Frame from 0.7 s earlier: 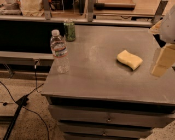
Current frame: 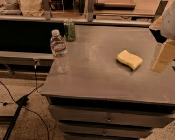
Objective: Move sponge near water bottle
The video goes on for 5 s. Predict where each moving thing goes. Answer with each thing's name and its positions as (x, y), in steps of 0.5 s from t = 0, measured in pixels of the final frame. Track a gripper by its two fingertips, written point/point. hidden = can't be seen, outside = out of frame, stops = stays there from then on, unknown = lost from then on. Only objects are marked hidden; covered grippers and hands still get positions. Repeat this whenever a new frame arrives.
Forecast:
yellow sponge: (130, 60) (130, 60) (130, 60) (130, 60) (130, 60) (130, 60) (130, 60) (130, 60) (129, 60) (128, 60) (124, 58)
robot gripper: (153, 74)/(150, 27) (155, 55)/(156, 14) (152, 52)/(156, 18) (147, 57)/(154, 30) (141, 63)/(151, 43) (135, 66)/(144, 47) (128, 69)/(138, 52) (124, 71)/(133, 56) (124, 72)/(132, 57) (124, 71)/(131, 58) (123, 68)/(129, 57)

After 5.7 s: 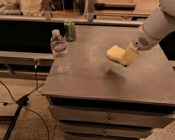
yellow sponge: (120, 56) (110, 63) (100, 70) (98, 70) (94, 68) (93, 69) (89, 68) (84, 67) (82, 66) (82, 65) (83, 67)
robot gripper: (121, 64)/(126, 55) (112, 71)/(116, 61) (103, 78)/(106, 68) (101, 78)/(105, 67) (97, 77)/(100, 66) (96, 78)/(99, 66) (93, 77)/(95, 65) (88, 76)/(90, 64) (86, 75)/(88, 62) (86, 76)/(88, 60) (87, 82)/(89, 55)

